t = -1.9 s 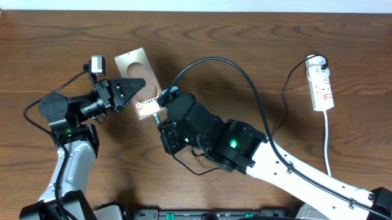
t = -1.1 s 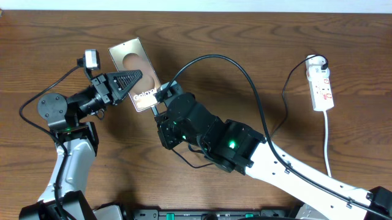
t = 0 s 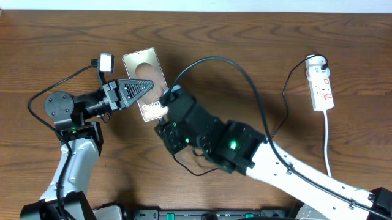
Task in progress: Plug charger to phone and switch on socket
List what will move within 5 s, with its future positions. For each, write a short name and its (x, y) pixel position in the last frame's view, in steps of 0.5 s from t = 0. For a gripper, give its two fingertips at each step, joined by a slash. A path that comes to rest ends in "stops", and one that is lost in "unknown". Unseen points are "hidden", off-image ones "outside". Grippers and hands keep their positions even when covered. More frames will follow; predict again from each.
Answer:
Galaxy phone: (147, 84) (146, 84) (146, 86) (164, 90) (195, 96) (207, 102) (207, 107) (207, 111) (203, 113) (200, 116) (198, 116)
black charging cable: (261, 143) (261, 143) (261, 143) (270, 148) (288, 158) (296, 166) (296, 167) (296, 169) stops
robot's left gripper: (152, 83)/(152, 83) (151, 83)/(151, 83) (152, 85)/(152, 85) (166, 88)/(166, 88) (200, 99)/(201, 99) (212, 95)/(213, 95) (213, 107)/(214, 107) (208, 110)/(209, 110) (202, 111)/(202, 111) (200, 117)/(202, 116) (198, 117)/(204, 114)
robot's right gripper: (156, 130)/(169, 123) (161, 126)/(163, 125) (156, 125)/(167, 120) (175, 144)/(203, 128) (210, 152)/(244, 135) (220, 152)/(255, 137) (230, 147)/(268, 138) (226, 142)/(264, 134) (227, 134)/(266, 128) (233, 127)/(272, 126) (232, 127)/(271, 127)

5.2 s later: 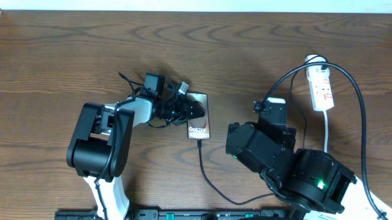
robot's left gripper: (196, 117)/(203, 115) (193, 117)/(201, 115) (190, 116)/(200, 113) (188, 115)/(198, 112) (185, 114)/(195, 111) (177, 112)/(188, 110) (141, 103)/(159, 102) (98, 105)/(133, 102) (82, 129)/(120, 126) (84, 137)/(121, 133) (85, 140)/(122, 137)
robot's right gripper: (232, 126)/(271, 128) (232, 125)/(271, 130) (230, 123)/(268, 129) (231, 122)/(269, 128) (235, 119)/(273, 126) (236, 119)/(273, 127) (242, 116)/(279, 127) (285, 123)/(288, 125) (320, 124)/(320, 124) (336, 129)/(336, 129) (343, 123)/(343, 123)

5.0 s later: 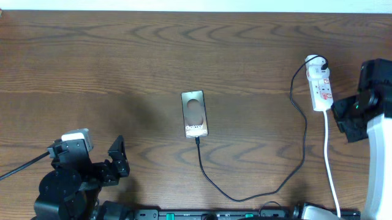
robot's right gripper: (343, 123)/(343, 123) (344, 100)/(344, 100) (339, 85)/(339, 85) (328, 83)/(328, 83) (331, 78)/(331, 78) (330, 78)/(330, 78) (327, 80)/(327, 80) (327, 80)/(327, 80) (321, 81)/(321, 81) (319, 83)/(319, 83) (369, 68)/(369, 68)

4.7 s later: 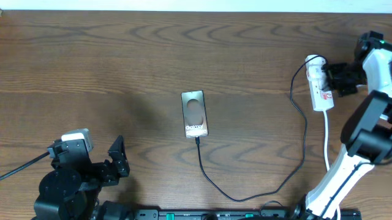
robot's right gripper: (327, 89)/(327, 89) outside outside outside outside outside outside outside outside (350, 128)/(383, 132) (318, 115)/(335, 127)

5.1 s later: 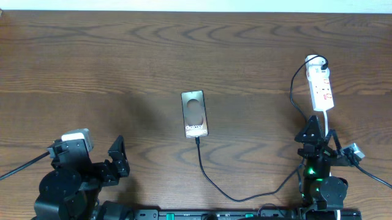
robot's left gripper: (84, 140)/(122, 137) (85, 140)/(122, 137) (84, 140)/(122, 137) (84, 140)/(122, 137) (84, 140)/(122, 137) (84, 140)/(122, 137) (76, 155)/(113, 149) (94, 138)/(126, 135) (111, 125)/(139, 125) stops
robot's right gripper: (314, 117)/(331, 129) (311, 118)/(328, 132) (311, 118)/(328, 132) (295, 122)/(328, 128) stops

